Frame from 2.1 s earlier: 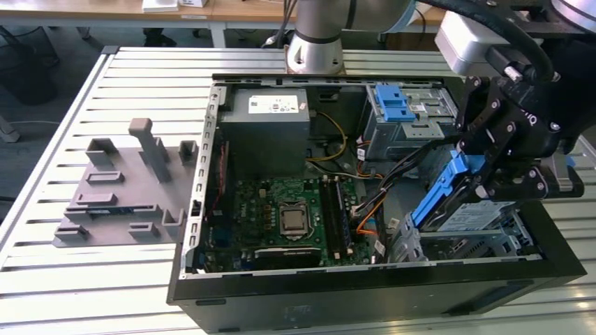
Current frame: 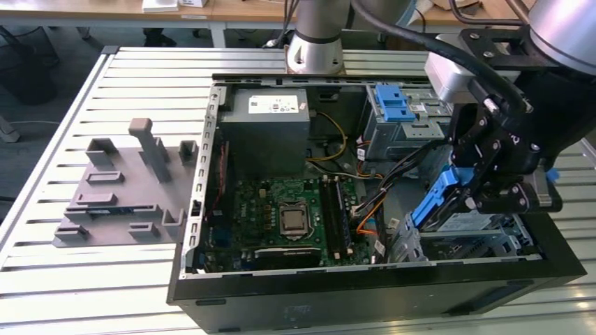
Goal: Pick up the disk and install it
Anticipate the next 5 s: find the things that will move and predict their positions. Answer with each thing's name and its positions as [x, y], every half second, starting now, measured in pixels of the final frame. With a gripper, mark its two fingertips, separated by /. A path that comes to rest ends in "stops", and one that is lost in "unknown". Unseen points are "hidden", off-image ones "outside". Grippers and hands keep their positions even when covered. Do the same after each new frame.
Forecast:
hard disk in blue caddy: [474, 207] [472, 209] [469, 212] [467, 215] [464, 217] [463, 219] [461, 221] [461, 221] [460, 221] [458, 223] [448, 233]
gripper: [449, 187]/[458, 208] [448, 189]/[456, 211] [446, 192]/[454, 213] [443, 195]/[452, 216] [442, 197]/[450, 218] [440, 199]/[448, 220] [439, 201]/[447, 222] stops

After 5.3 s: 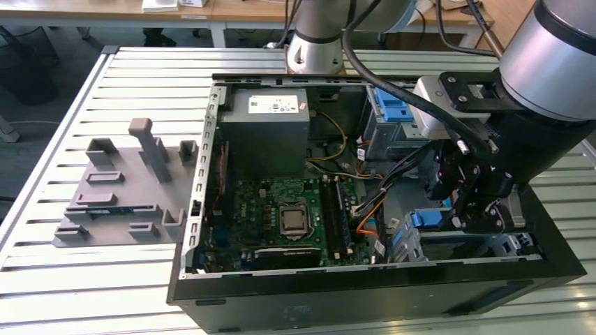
gripper: [437, 200]/[447, 226] [438, 203]/[445, 222] [441, 210]/[442, 215] [441, 213]/[442, 213] [441, 213]/[442, 213] [441, 213]/[442, 213] [444, 213]/[444, 213] [451, 212]/[451, 213] [457, 212]/[458, 212] [460, 210]/[460, 210] [465, 207]/[465, 208]

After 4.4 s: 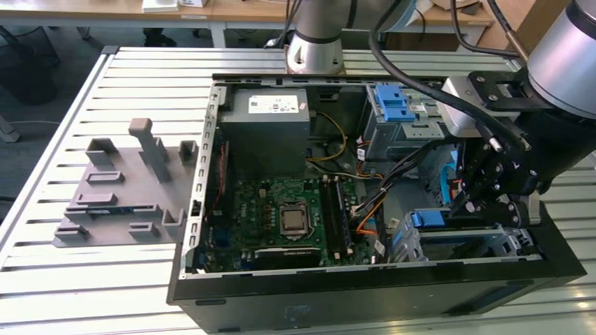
gripper: [459, 210]/[459, 211] [463, 208]/[463, 208] [471, 206]/[471, 207] [475, 204]/[476, 204] [478, 200]/[478, 200] [480, 197]/[480, 197] [482, 196]/[482, 197] [481, 196]/[481, 196] stops

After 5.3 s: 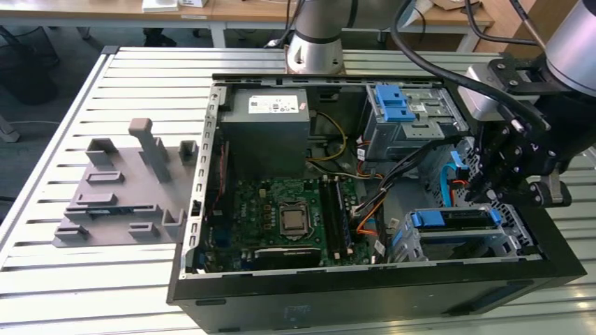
gripper: [477, 191]/[480, 199] [475, 189]/[480, 200] [474, 189]/[479, 200] [473, 190]/[478, 200] [472, 191]/[476, 200] [474, 197]/[477, 202] [473, 198]/[476, 203] [472, 201]/[474, 206] stops

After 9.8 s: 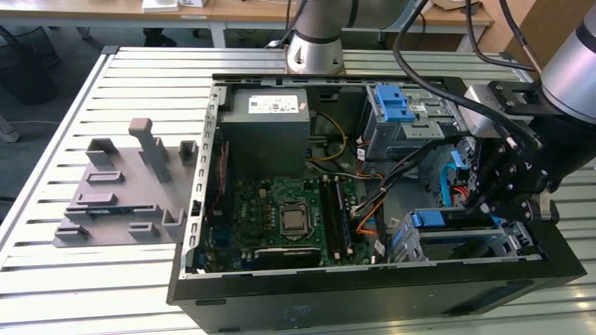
gripper: [473, 209]/[475, 214] [472, 209]/[474, 214] [473, 207]/[476, 213] [476, 202]/[480, 212] [477, 205]/[479, 209] [478, 206]/[478, 207] [478, 206]/[478, 207] [478, 206]/[478, 207] [477, 206]/[478, 206] [482, 201]/[482, 201] [486, 196]/[486, 197]

